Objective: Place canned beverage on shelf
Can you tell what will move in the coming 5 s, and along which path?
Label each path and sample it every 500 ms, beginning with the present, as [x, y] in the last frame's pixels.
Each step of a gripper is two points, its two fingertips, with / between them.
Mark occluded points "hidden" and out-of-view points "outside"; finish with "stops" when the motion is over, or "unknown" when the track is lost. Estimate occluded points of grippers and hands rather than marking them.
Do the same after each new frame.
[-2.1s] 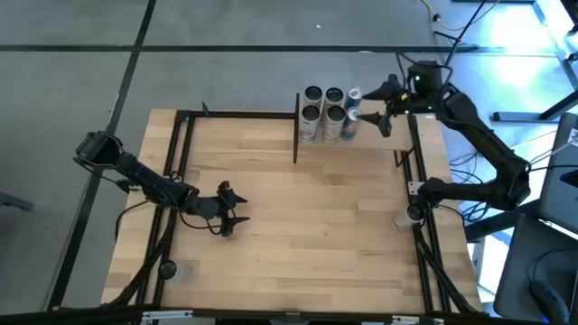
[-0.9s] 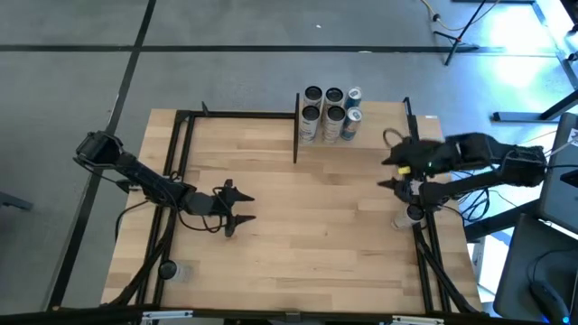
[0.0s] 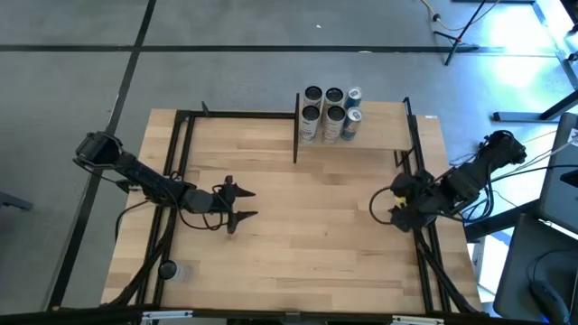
robot's right gripper: [388, 210]/[398, 194] [401, 216]/[414, 202] [405, 220]/[418, 208] [402, 218]/[412, 209] [385, 201]/[395, 193] [366, 195]/[377, 183] [363, 195]/[374, 179] [383, 192]/[391, 176] [375, 202]/[380, 185] [361, 208]/[365, 191] [356, 205]/[360, 192]

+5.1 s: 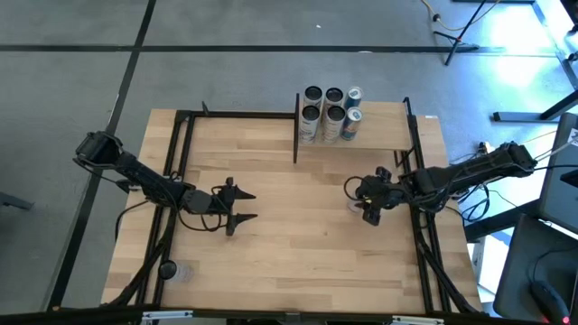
white can with black top: [360, 200] [363, 175] [388, 121] [376, 114] [374, 110] stops
robot's left gripper: [256, 198]/[257, 215] [257, 198]/[258, 215] [257, 199]/[258, 214] [256, 199]/[258, 214] [256, 199]/[258, 214] [256, 199]/[258, 215] [257, 199]/[258, 214] [268, 202]/[268, 220] [238, 221]/[246, 235] [180, 248]/[196, 257] [161, 266]/[178, 274]
robot's right gripper: [356, 204]/[360, 192] [362, 178]/[369, 166] [390, 121]/[402, 114] [375, 108]/[386, 103] [371, 103]/[382, 99] [368, 106]/[381, 100] [373, 98]/[392, 89] [358, 141]/[367, 121] [338, 208]/[334, 181] [337, 247]/[328, 220] [338, 257]/[327, 230]

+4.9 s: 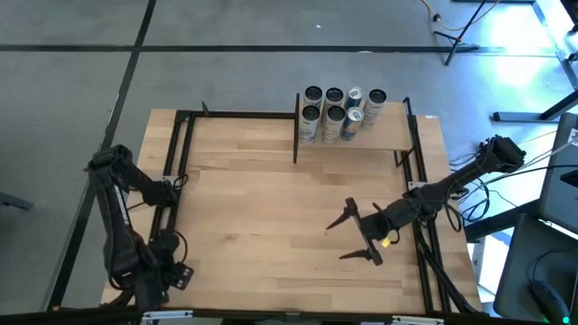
white can with black top: [175, 271] [178, 274] [243, 263] [289, 242] [293, 233] [293, 234] [293, 234] [293, 234] [295, 232] [306, 222] [324, 205]
robot's left gripper: [160, 264]/[178, 272] [163, 268]/[178, 276] [221, 254]/[228, 264] [281, 228]/[281, 241] [286, 218]/[283, 230] [284, 217]/[279, 238] [259, 217]/[257, 239] [255, 228]/[255, 248] stops
robot's right gripper: [338, 257]/[327, 230] [338, 257]/[327, 230] [347, 260]/[336, 232] [349, 249]/[346, 223] [345, 240]/[347, 215] [345, 239]/[346, 214] [320, 239]/[324, 214] [295, 240]/[296, 215] [286, 244]/[286, 219] [287, 238]/[287, 223] [316, 213]/[318, 197]

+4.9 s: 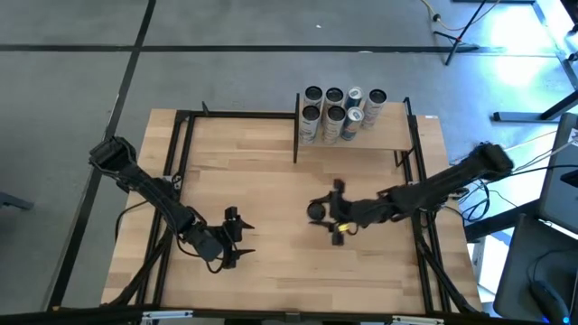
white can with black top: [315, 214] [360, 172] [374, 141] [376, 129] [374, 125] stops
robot's left gripper: [255, 229]/[255, 249] [255, 229]/[255, 249] [255, 231]/[255, 250] [255, 229]/[256, 248] [255, 229]/[256, 248] [255, 229]/[256, 248] [259, 227]/[260, 247] [259, 207]/[259, 218] [241, 192]/[241, 193] [235, 189]/[235, 190] [233, 187]/[233, 187]
robot's right gripper: [308, 220]/[309, 205] [353, 179]/[357, 165] [369, 143]/[375, 130] [371, 125]/[377, 113] [367, 120]/[374, 109] [365, 122]/[375, 106] [372, 120]/[379, 104] [345, 174]/[346, 171] [341, 199]/[341, 198] [355, 197]/[355, 197] [363, 192]/[363, 192]

